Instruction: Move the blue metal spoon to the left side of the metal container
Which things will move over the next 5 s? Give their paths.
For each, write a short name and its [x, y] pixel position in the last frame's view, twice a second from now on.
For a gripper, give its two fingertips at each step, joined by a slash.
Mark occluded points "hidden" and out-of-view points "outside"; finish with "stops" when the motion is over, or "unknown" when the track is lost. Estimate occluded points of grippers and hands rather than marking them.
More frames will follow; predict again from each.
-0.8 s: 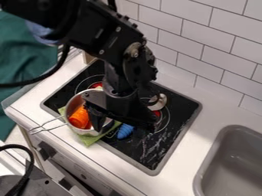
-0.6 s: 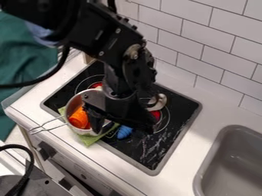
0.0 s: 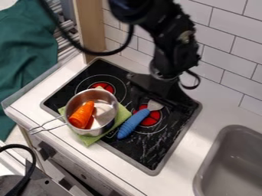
blue-handled metal spoon: [142, 116] [142, 116] [142, 116] [142, 116] [145, 114] [149, 102] [136, 75] [99, 64] [75, 61] [73, 83] [75, 87]
black robot gripper: [134, 111]/[172, 126] [132, 110]/[165, 124] [131, 112]/[160, 125] [133, 116]/[157, 127] [142, 113]/[155, 119] [146, 99]/[158, 105] [131, 73]/[144, 79] [96, 63]/[107, 67] [72, 61]/[82, 65] [70, 83]/[80, 87] [70, 86]/[87, 91]

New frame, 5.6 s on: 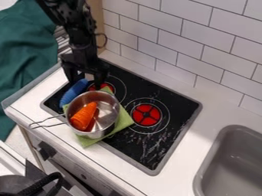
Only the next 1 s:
black robot gripper: [72, 83]/[98, 90] [85, 67]/[110, 74] [102, 71]/[136, 79]

